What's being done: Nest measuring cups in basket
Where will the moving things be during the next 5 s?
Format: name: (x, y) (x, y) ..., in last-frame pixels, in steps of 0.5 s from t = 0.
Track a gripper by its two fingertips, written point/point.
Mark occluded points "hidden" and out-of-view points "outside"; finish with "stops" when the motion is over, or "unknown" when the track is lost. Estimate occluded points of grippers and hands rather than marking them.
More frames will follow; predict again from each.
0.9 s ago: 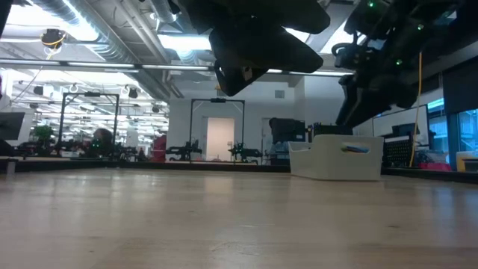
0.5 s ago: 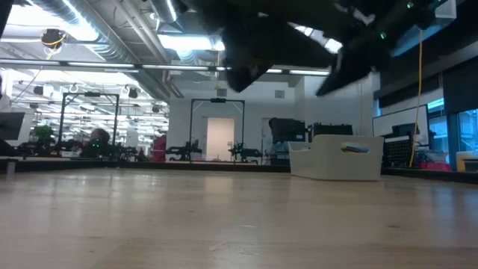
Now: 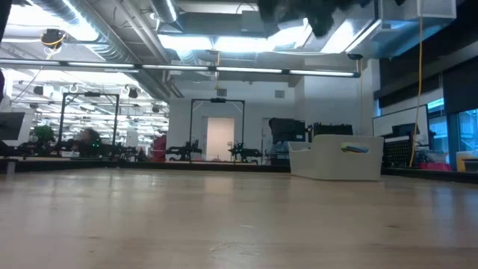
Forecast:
robot's left gripper: outside outside outside outside outside (115, 23)/(106, 16) (120, 49)/(112, 44) (123, 63)/(117, 59) stops
robot's right gripper: outside/(290, 12) outside outside outside outside outside (419, 4)/(400, 19) (397, 36)/(382, 46) (387, 56)/(375, 63) stops

